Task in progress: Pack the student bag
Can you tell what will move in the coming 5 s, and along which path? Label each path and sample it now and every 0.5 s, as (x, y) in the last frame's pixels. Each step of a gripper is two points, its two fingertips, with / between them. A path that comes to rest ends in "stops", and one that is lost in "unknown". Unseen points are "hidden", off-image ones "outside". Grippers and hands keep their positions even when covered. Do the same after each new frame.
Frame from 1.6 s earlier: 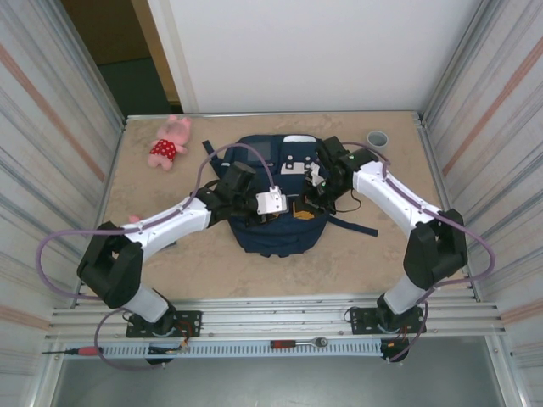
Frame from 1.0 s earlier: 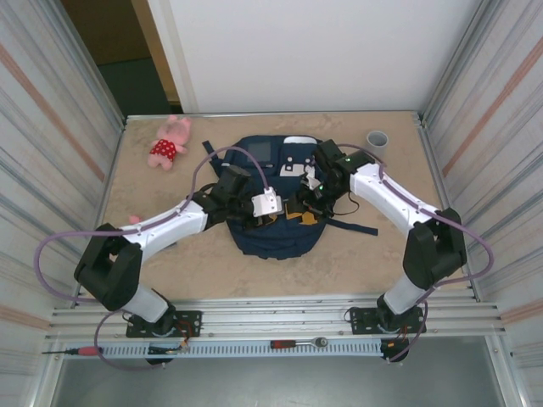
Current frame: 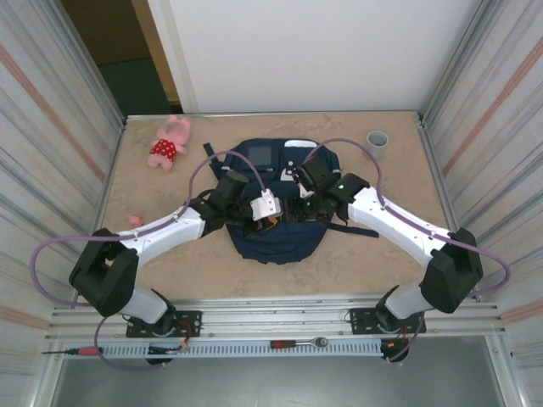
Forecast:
left gripper: (277, 223)/(277, 217) (280, 222)/(279, 217) (281, 221)/(280, 216) (280, 223)/(280, 213) (280, 226)/(280, 211) (279, 229)/(281, 209) (276, 233)/(279, 211) (277, 229)/(279, 209) (273, 221)/(274, 203) (277, 221)/(278, 202) (275, 215)/(274, 198)
right gripper: (284, 212)/(288, 219) (294, 209)/(297, 217) (304, 210)/(307, 217) (307, 213)/(315, 220) (310, 214)/(321, 223) (312, 215)/(327, 226) (308, 208)/(324, 220) (311, 207)/(319, 214) (300, 192)/(310, 198) stops

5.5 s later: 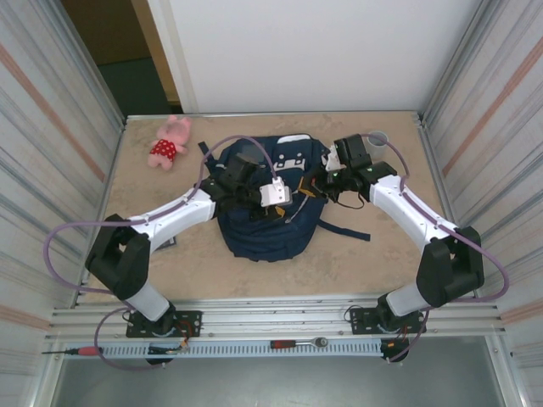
navy blue backpack: (270, 195) (271, 196) (270, 195) (270, 194) (269, 196) (268, 199) (266, 203) (262, 206) (261, 207) (272, 198) (274, 196)
left gripper: (283, 214)/(284, 205) (280, 204)/(278, 199) (280, 201)/(278, 196) (281, 198)/(278, 192) (282, 200)/(280, 194) (283, 204)/(282, 197) (283, 212)/(283, 196) (289, 222)/(289, 213) (288, 227)/(289, 220) (282, 242)/(284, 229) (283, 235)/(284, 223)
right gripper: (300, 189)/(309, 196) (293, 210)/(295, 218) (290, 210)/(293, 218) (287, 210)/(291, 217) (296, 207)/(301, 214) (309, 203)/(314, 210) (307, 208)/(313, 215) (301, 216)/(307, 221) (306, 207)/(315, 213) (316, 182)/(325, 189) (315, 194)/(324, 201)

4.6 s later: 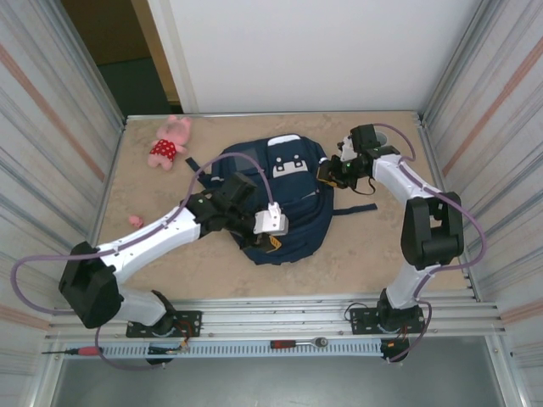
navy blue backpack: (274, 196) (274, 196) (273, 200) (270, 209) (269, 211) (269, 211) (269, 211) (269, 210) (270, 209) (271, 208) (275, 207)
left gripper: (280, 246)/(283, 231) (284, 233)/(285, 221) (282, 225)/(282, 217) (273, 225)/(272, 220) (271, 226)/(269, 220) (271, 225)/(269, 220) (272, 224)/(270, 219) (272, 221)/(270, 216) (273, 219)/(270, 214) (272, 213)/(270, 207) (268, 203)/(267, 196)
right gripper: (318, 176)/(327, 183) (314, 199)/(323, 206) (312, 210)/(321, 210) (312, 207)/(323, 187) (311, 213)/(315, 192) (308, 212)/(310, 197) (307, 212)/(310, 203) (307, 212)/(309, 204) (307, 213)/(309, 206) (306, 213)/(308, 210) (303, 214)/(305, 219)

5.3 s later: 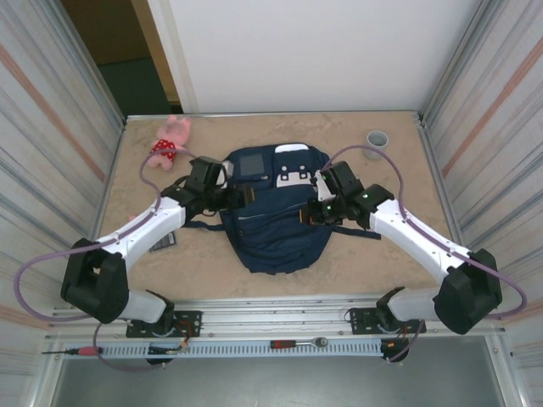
left gripper: (254, 200)/(252, 191) (245, 222)/(246, 213) (252, 223)/(252, 214) (251, 221)/(252, 212) (245, 217)/(250, 208) (243, 216)/(249, 207) (239, 217)/(253, 203) (263, 227)/(262, 217) (271, 228)/(271, 220) (277, 227)/(277, 220) (257, 230)/(257, 222)
right gripper: (300, 215)/(303, 222) (298, 217)/(301, 224) (277, 223)/(280, 230) (253, 226)/(257, 232) (278, 222)/(284, 219) (292, 226)/(293, 220) (290, 213)/(292, 207) (288, 211)/(291, 204) (288, 208)/(291, 201) (288, 207)/(291, 200) (291, 209)/(293, 195)

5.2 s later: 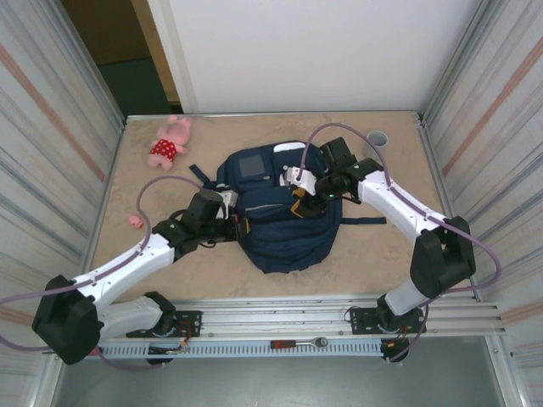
small gray calculator: hidden hidden hidden hidden (160, 242) (160, 242) (160, 242) (160, 240) (161, 237) (176, 232) hidden
left gripper: (249, 231)/(249, 223) (253, 230)/(252, 221) (224, 235)/(230, 217) (195, 240)/(208, 213) (169, 248)/(186, 212) (160, 258)/(169, 219) (158, 257)/(163, 220) (160, 253)/(164, 222) (161, 249)/(164, 226) (174, 246)/(182, 221) (209, 217)/(210, 199)
right gripper: (292, 210)/(294, 193) (268, 227)/(270, 220) (270, 216)/(273, 209) (272, 204)/(275, 197) (270, 196)/(274, 189) (262, 200)/(266, 193) (261, 202)/(265, 196) (262, 203)/(267, 196) (264, 203)/(268, 196) (270, 196)/(274, 189) (276, 191)/(280, 185)

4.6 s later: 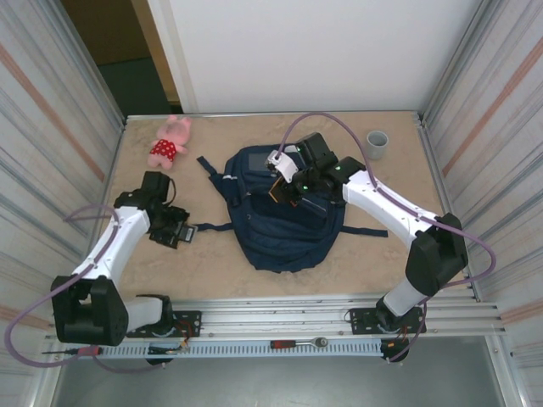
navy blue backpack: (285, 206) (288, 207) (290, 207) (292, 207) (293, 208) (293, 208) (292, 208) (292, 210) (293, 215) stops
small gray calculator: (179, 231) hidden hidden hidden hidden hidden hidden (309, 204) hidden hidden hidden
left gripper: (176, 246)/(186, 220) (217, 209)/(216, 193) (244, 214)/(246, 197) (272, 219)/(276, 201) (292, 224)/(298, 205) (288, 230)/(295, 203) (284, 232)/(287, 200) (273, 233)/(272, 206) (259, 230)/(257, 209) (254, 235)/(252, 216) (251, 241)/(250, 223)
right gripper: (271, 194)/(275, 187) (277, 191)/(282, 184) (281, 189)/(285, 182) (284, 187)/(288, 180) (287, 185)/(291, 178) (286, 184)/(290, 177) (283, 184)/(287, 177) (281, 198)/(284, 187) (284, 228)/(284, 208) (286, 238)/(296, 235) (287, 238)/(305, 254)

